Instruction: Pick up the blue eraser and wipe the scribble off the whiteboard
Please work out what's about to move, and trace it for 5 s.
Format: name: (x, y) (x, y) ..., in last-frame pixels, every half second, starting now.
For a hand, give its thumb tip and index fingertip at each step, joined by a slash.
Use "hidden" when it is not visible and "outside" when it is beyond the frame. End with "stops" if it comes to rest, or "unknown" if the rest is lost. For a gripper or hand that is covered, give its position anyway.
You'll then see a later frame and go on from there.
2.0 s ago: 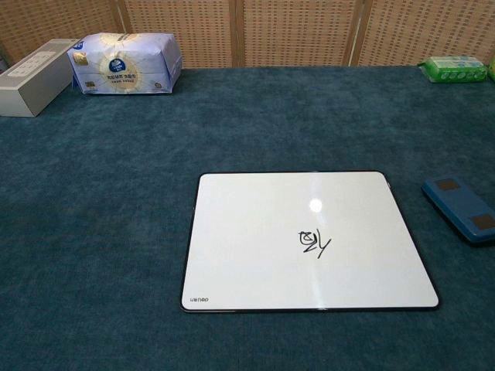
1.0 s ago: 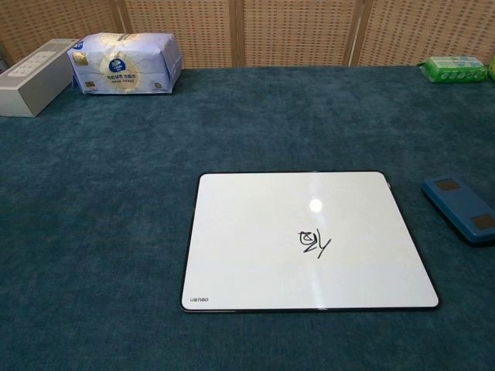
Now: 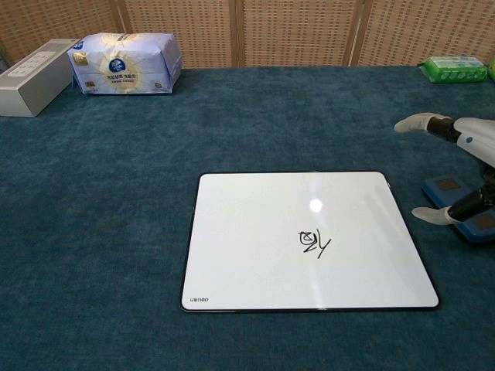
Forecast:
blue eraser: (463, 209) (463, 209) (463, 209) (467, 208) (478, 203) (479, 206) (479, 206) (479, 205) (480, 205) (479, 205) (469, 203)
silver robot hand: (414, 212)/(396, 128) (418, 220)/(400, 139) (437, 225)/(415, 146) (461, 224)/(436, 144) (489, 220)/(470, 143) (490, 222)/(465, 160) (471, 220)/(451, 171) (479, 220)/(460, 172) (487, 223)/(471, 177) (488, 226)/(473, 184) (479, 223)/(463, 182)

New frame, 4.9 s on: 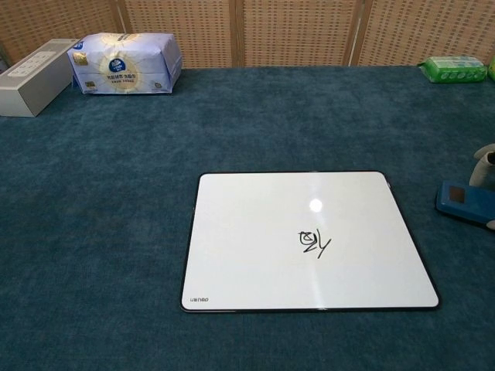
blue eraser: (478, 206) (433, 195) (377, 195) (318, 211) (286, 227) (282, 239) (302, 238) (329, 226) (320, 223) (309, 228) (340, 220)
silver robot hand: (488, 225)/(473, 185) (444, 215)/(426, 171) (392, 215)/(367, 170) (337, 231)/(304, 187) (306, 245)/(271, 203) (299, 256)/(265, 217) (318, 257)/(286, 218) (345, 244)/(315, 205) (335, 242)/(306, 203) (323, 246)/(297, 208) (355, 239)/(328, 200)

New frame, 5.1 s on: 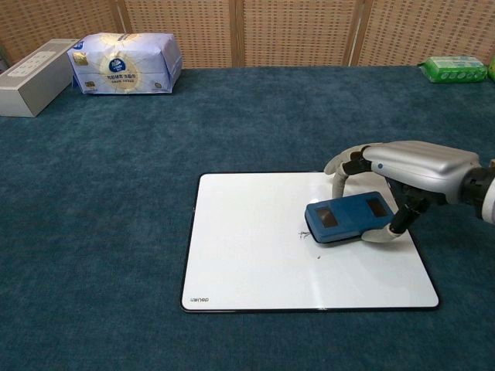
blue eraser: (349, 217) (305, 229) (307, 230) (338, 235) (313, 226) (315, 220) (348, 220) (356, 235) (339, 239) (344, 242) (331, 238)
silver robot hand: (364, 237)/(336, 198) (320, 247)/(292, 209) (322, 250)/(296, 211) (353, 256)/(325, 214) (327, 245)/(301, 206) (329, 238)/(304, 200) (362, 239)/(335, 201) (370, 255)/(343, 214) (354, 260)/(326, 219) (358, 263)/(331, 221) (345, 258)/(318, 217)

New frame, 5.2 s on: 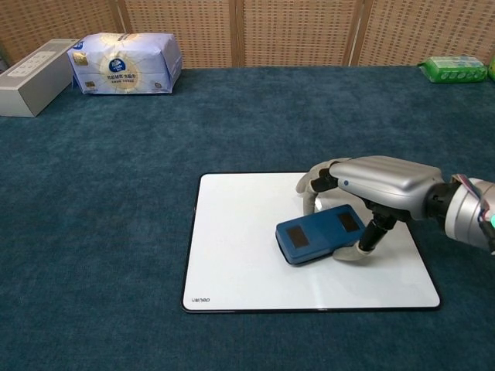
blue eraser: (320, 234) (343, 230) (336, 212) (322, 224) (323, 249) (324, 243) (312, 221) (324, 236) (334, 255) (325, 240) (314, 206)
silver robot hand: (335, 254)/(309, 214) (356, 252)/(330, 210) (350, 232)/(325, 191) (336, 244)/(310, 204) (338, 271)/(311, 228) (338, 265)/(311, 223) (326, 240)/(300, 202) (338, 256)/(311, 216) (348, 276)/(319, 234) (339, 261)/(311, 220) (326, 224)/(303, 187)

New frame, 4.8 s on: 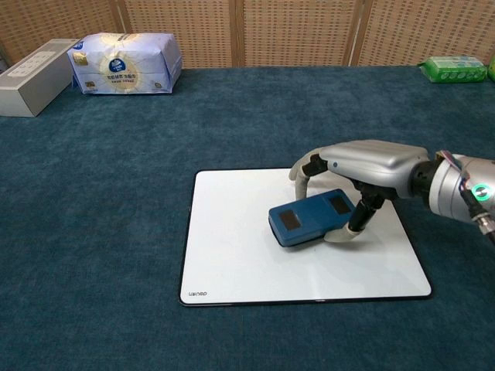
blue eraser: (312, 218) (316, 188) (321, 208) (322, 222) (321, 225) (320, 228) (309, 221) (313, 228) (331, 239) (324, 233) (318, 216)
silver robot hand: (326, 237)/(301, 199) (326, 206)/(306, 168) (333, 227)/(310, 189) (337, 242)/(309, 202) (339, 245)/(308, 204) (340, 243)/(313, 208) (329, 236)/(303, 201) (333, 243)/(307, 208) (351, 256)/(323, 217) (342, 251)/(316, 213) (335, 232)/(312, 197)

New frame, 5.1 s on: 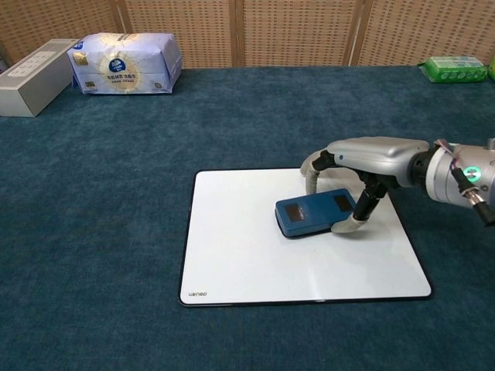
blue eraser: (316, 213) (329, 243) (310, 248) (305, 211) (345, 152) (393, 152) (402, 153) (419, 157) (415, 168) stops
silver robot hand: (333, 228)/(311, 193) (349, 261)/(321, 222) (329, 265)/(301, 226) (323, 228)/(300, 190) (359, 172)/(342, 132) (406, 172)/(391, 132) (415, 170)/(400, 133) (439, 165)/(420, 122) (468, 155)/(450, 87) (493, 143)/(488, 77) outside

